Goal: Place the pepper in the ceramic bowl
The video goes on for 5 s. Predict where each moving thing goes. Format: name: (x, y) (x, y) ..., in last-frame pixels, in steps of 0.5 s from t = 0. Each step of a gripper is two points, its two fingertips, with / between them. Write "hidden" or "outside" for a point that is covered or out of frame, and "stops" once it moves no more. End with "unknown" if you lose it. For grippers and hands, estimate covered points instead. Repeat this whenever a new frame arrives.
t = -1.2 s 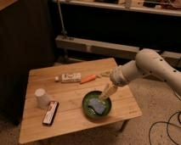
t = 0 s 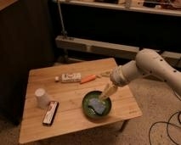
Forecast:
orange pepper: (89, 79) (89, 79) (89, 79) (89, 79) (89, 79) (89, 79) (89, 79) (89, 79) (89, 79) (89, 79) (92, 81)
robot's right gripper: (100, 95)/(100, 75) (100, 95)/(100, 75) (99, 92)/(99, 72) (101, 81)/(98, 63) (102, 80)/(98, 63) (104, 75)/(99, 60) (97, 77)/(92, 62) (94, 82)/(88, 68) (93, 84)/(88, 71) (90, 81)/(88, 75) (91, 75)/(90, 74)

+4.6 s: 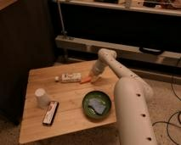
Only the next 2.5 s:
orange pepper: (89, 79) (93, 82) (96, 85) (99, 88) (96, 94) (94, 97)
robot's right gripper: (90, 80)/(88, 76) (92, 73)/(91, 73) (99, 75)/(98, 74) (101, 91)/(100, 90) (102, 101)/(97, 90) (98, 102)/(92, 86)

